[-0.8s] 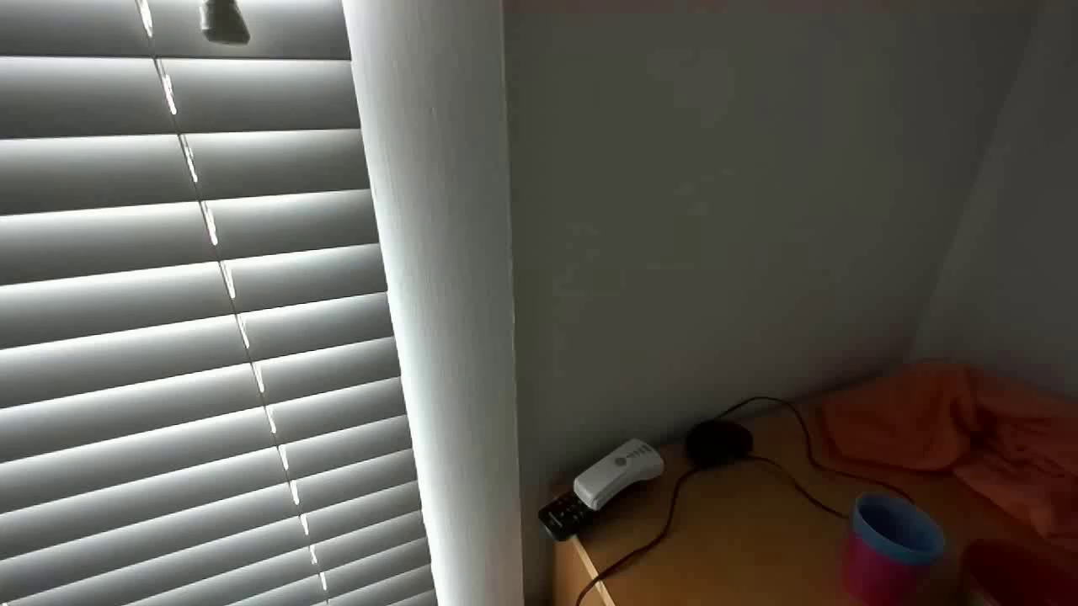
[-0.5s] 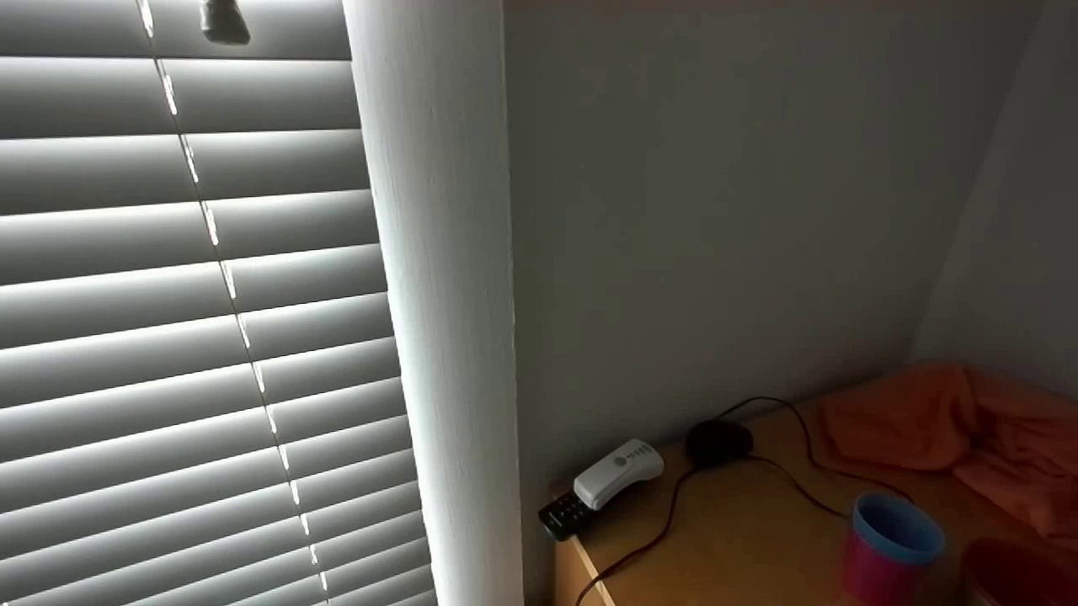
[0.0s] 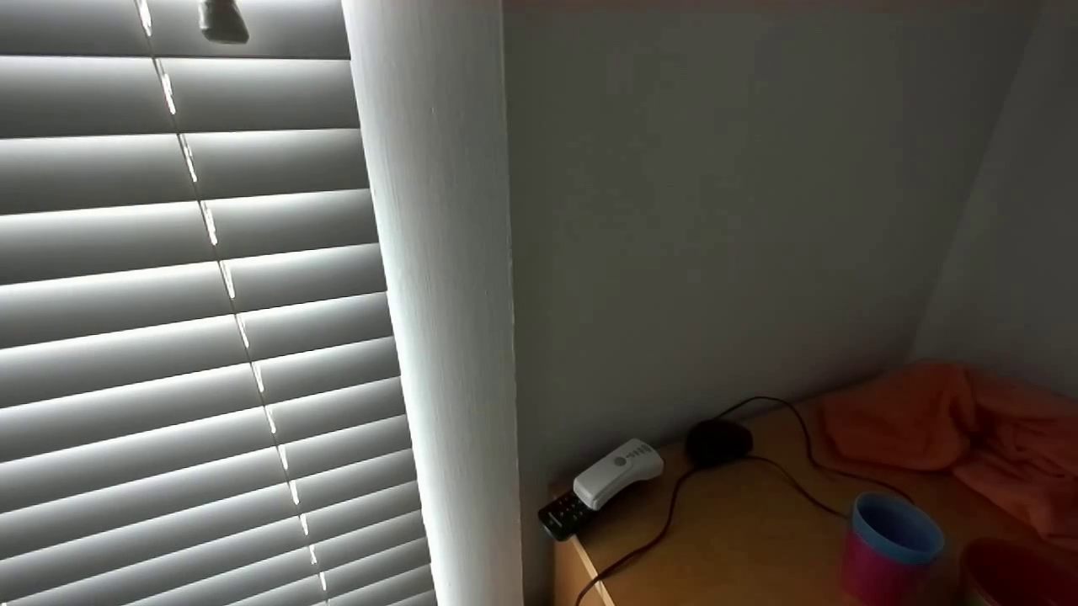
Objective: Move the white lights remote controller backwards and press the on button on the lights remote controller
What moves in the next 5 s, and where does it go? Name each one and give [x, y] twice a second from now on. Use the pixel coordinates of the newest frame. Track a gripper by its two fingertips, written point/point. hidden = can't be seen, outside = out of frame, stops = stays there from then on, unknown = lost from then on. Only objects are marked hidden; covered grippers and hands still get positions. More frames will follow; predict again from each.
white remote controller: [618, 473] [618, 473] [618, 473] [618, 473] [618, 473] [618, 473] [618, 473] [618, 473] [613, 473] [609, 472] [642, 503]
black robot gripper: outside [834, 330]/[928, 323] [763, 346]/[855, 353] [724, 355]/[815, 368] [669, 380]/[754, 399] [631, 403]/[709, 430] [609, 429]/[676, 463] [599, 440]/[662, 476] [601, 449]/[648, 476] [604, 451]/[642, 471] [635, 480]/[672, 504]

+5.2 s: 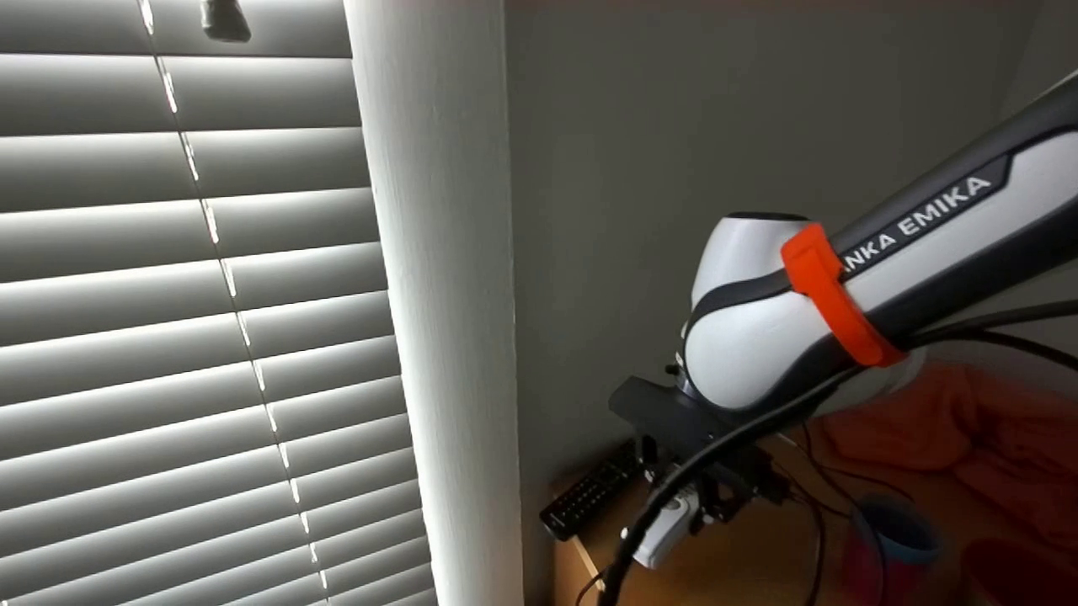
white remote controller: [667, 527] [754, 577] [776, 582] [783, 582] [783, 582] [783, 582] [783, 582] [783, 582] [781, 582] stops
black robot gripper: [659, 503]/[694, 530] [746, 552]/[789, 586] [744, 534]/[822, 592] [753, 540]/[835, 591] [790, 570]/[826, 590] [814, 579]/[824, 584] [811, 583]/[821, 588] [803, 580]/[813, 585] [794, 578]/[804, 583] [785, 576]/[795, 581] [775, 573]/[785, 579]

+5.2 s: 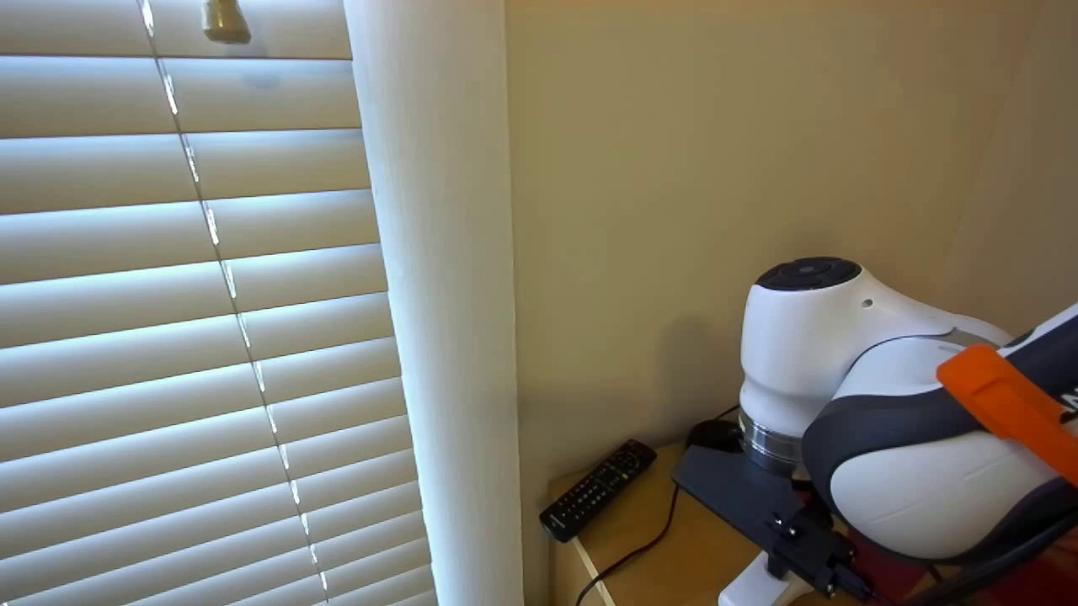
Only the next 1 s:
black robot gripper: [771, 572]/[782, 577] [794, 548]/[823, 563] [807, 534]/[847, 554]

